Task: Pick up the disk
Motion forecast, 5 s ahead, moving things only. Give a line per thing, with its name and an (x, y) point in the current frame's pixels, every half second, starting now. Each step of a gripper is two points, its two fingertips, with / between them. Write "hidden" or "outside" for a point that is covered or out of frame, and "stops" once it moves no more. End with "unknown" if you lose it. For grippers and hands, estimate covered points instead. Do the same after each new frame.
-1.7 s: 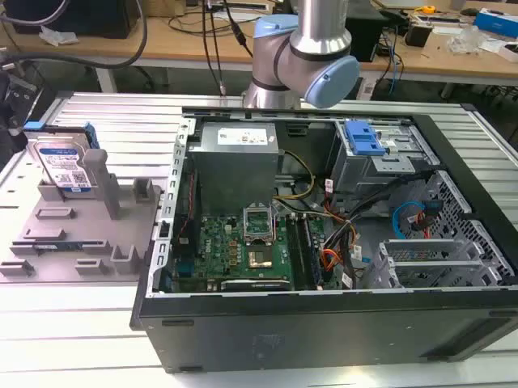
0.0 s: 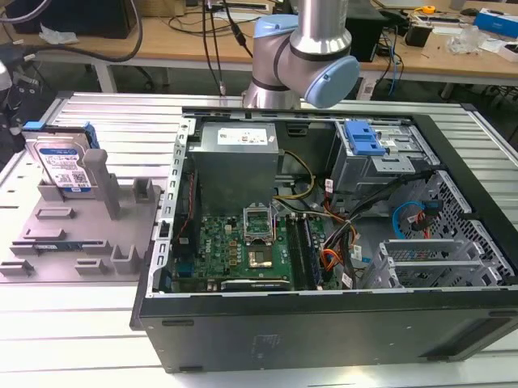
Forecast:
gripper: (20, 150)/(13, 139) (22, 149)/(11, 142) (23, 148)/(9, 145) (25, 147)/(7, 148) (26, 146)/(6, 150) (27, 144)/(6, 153) (28, 142)/(5, 156) stops

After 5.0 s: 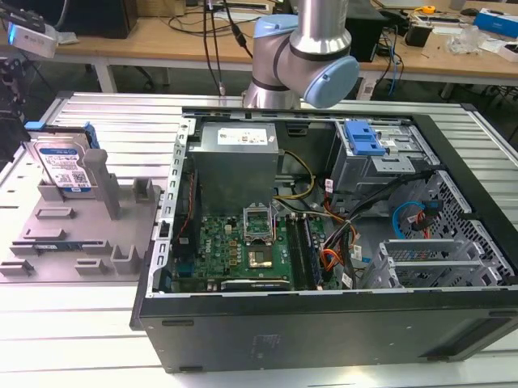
gripper: (27, 139)/(7, 159) (34, 128)/(16, 146) (39, 119)/(23, 135) (42, 112)/(28, 126) (41, 113)/(27, 128) (40, 115)/(26, 130) (40, 117)/(25, 132) (39, 118)/(25, 134) (41, 121)/(26, 137) (43, 123)/(27, 140) (44, 124)/(28, 141)

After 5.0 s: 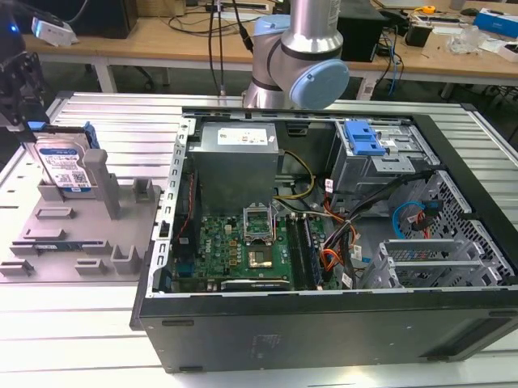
gripper: (44, 124)/(28, 141) (46, 126)/(29, 143) (46, 128)/(30, 145) (47, 129)/(31, 146) (48, 130)/(32, 148) (48, 131)/(33, 149) (49, 132)/(34, 150) (50, 133)/(35, 152) (50, 134)/(36, 153) (48, 140)/(39, 152) (46, 143)/(40, 151)

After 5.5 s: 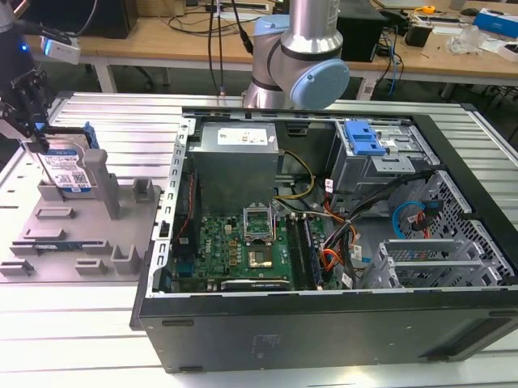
hard disk in blue caddy: (65, 160) (65, 160) (65, 160) (65, 160) (64, 157) (63, 155) (59, 146) (54, 135) (49, 124) (44, 112) (37, 95)
gripper: (46, 143)/(40, 151) (46, 143)/(40, 151) (46, 143)/(40, 152) (46, 143)/(40, 152) (45, 140)/(39, 149) (44, 137)/(38, 146) (39, 126)/(33, 135) (33, 113)/(26, 122) (27, 100)/(19, 108) (20, 85)/(12, 94) (9, 65)/(5, 74)

